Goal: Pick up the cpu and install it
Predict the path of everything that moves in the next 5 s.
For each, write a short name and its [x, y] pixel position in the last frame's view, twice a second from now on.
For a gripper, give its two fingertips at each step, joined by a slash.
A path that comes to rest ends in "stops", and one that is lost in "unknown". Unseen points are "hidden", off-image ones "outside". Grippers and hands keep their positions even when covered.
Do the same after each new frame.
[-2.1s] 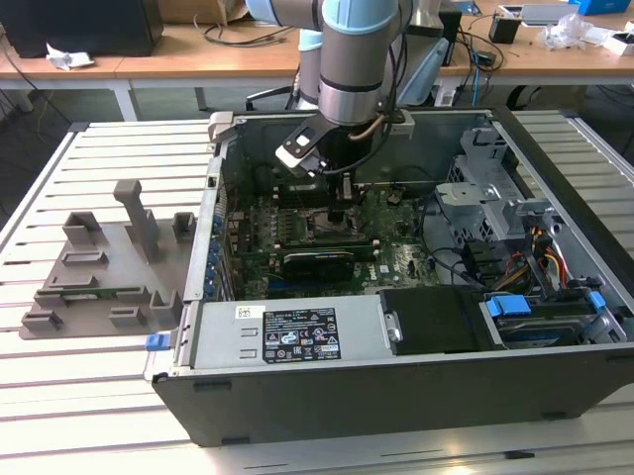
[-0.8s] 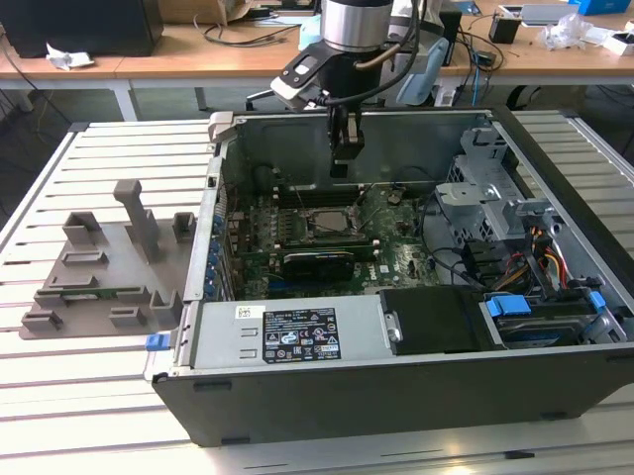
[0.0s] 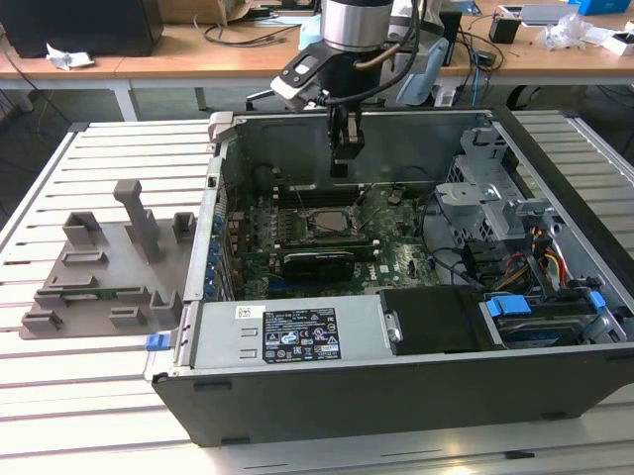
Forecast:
gripper: [338, 180]/[338, 179] [346, 179]/[346, 179] [361, 178]/[361, 178] [372, 178]/[371, 178] [383, 177]/[383, 177] [390, 177]/[390, 177] [397, 178]/[397, 178] [397, 184]/[397, 183] [396, 190]/[395, 190] [395, 194]/[395, 194] [394, 197]/[394, 197]

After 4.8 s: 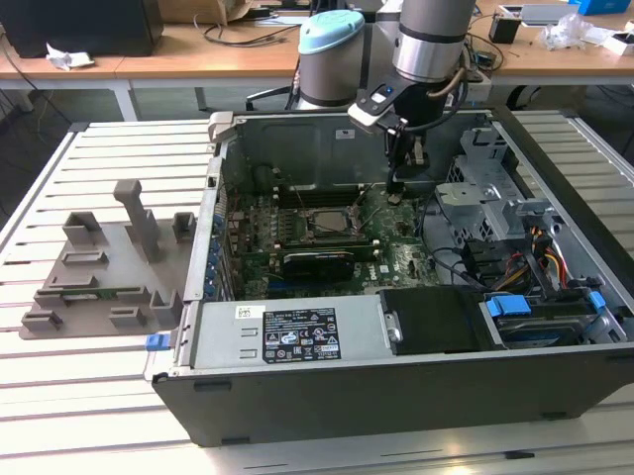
metal CPU socket cover plate: [368, 207] [365, 206] [363, 206] [360, 205] [358, 205] [353, 207] [347, 210] [341, 214] [336, 217] [331, 220] [331, 220]
gripper: [394, 196]/[394, 196] [394, 199]/[394, 199] [391, 202]/[391, 202] [386, 203]/[386, 202] [381, 203]/[381, 203] [376, 203]/[376, 203] [371, 204]/[371, 203] [367, 204]/[367, 204] [363, 205]/[363, 204] [358, 205]/[358, 205] [354, 207]/[354, 207]

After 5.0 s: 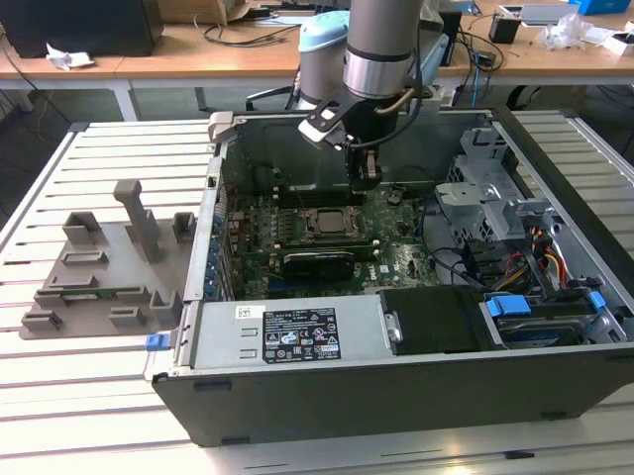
gripper: [354, 207]/[354, 207] [344, 212]/[344, 211] [329, 219]/[329, 219] [320, 224]/[320, 224] [317, 226]/[317, 226] [321, 227]/[321, 226] [338, 226]/[338, 225] [342, 218]/[341, 218] [342, 207]/[342, 206] [344, 191]/[344, 191] [344, 191]/[344, 191]

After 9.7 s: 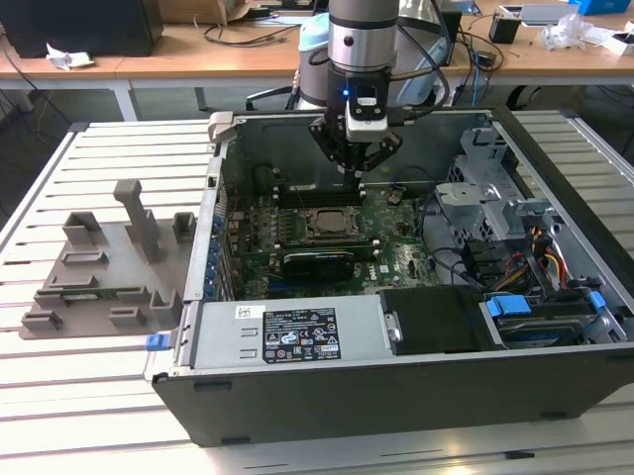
gripper: [351, 193]/[351, 193] [352, 193]/[351, 193] [352, 193]/[352, 192] [353, 191]/[352, 191] [352, 188]/[352, 188] [352, 188]/[351, 188] [347, 188]/[347, 188] [347, 188]/[347, 188] [347, 184]/[347, 184] [347, 179]/[347, 179] [327, 179]/[327, 179]

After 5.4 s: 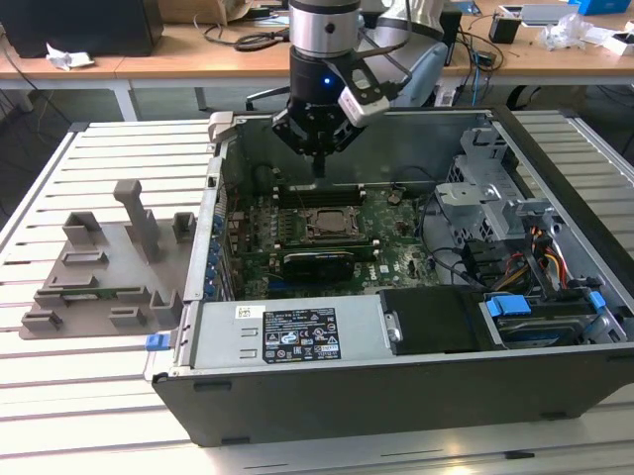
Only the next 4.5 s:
thin metal socket lever: [300, 199] [300, 199] [300, 199] [300, 199] [306, 199] [311, 199] [317, 200] [323, 200] stops
gripper: [315, 180]/[314, 180] [296, 182]/[296, 182] [283, 181]/[282, 181] [282, 182]/[282, 182] [285, 183]/[285, 183] [294, 183]/[293, 183] [300, 183]/[300, 183] [307, 183]/[307, 183] [315, 199]/[315, 199] [316, 202]/[315, 202]

